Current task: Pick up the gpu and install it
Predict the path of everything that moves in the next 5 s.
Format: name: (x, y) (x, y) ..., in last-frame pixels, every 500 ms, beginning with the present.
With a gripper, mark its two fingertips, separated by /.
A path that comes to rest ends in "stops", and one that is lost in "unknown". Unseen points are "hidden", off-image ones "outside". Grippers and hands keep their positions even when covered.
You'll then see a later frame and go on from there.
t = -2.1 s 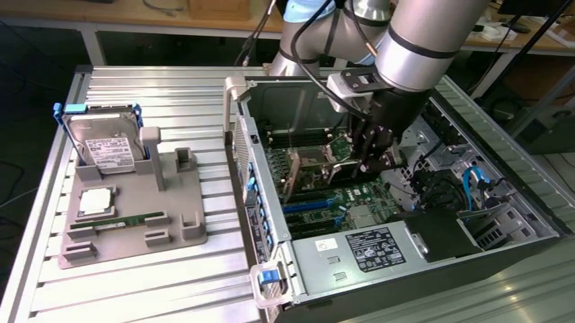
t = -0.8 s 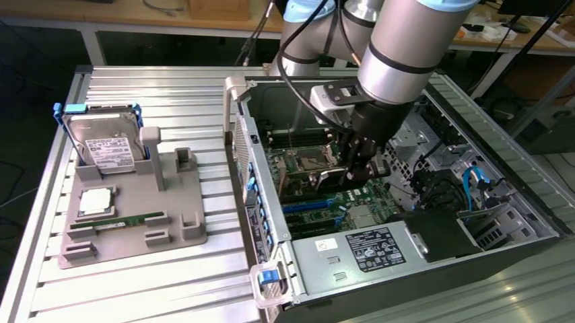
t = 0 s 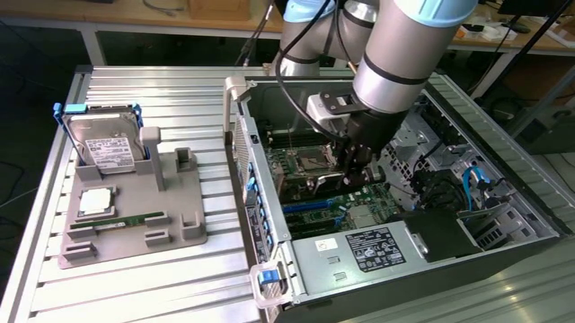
graphics card: (328, 183) (324, 185) (322, 186) (322, 186) (320, 187) stops
gripper: (339, 176)/(343, 185) (335, 178)/(339, 187) (334, 178)/(338, 187) (334, 178)/(338, 186) (332, 178)/(336, 186) (329, 180)/(332, 189) stops

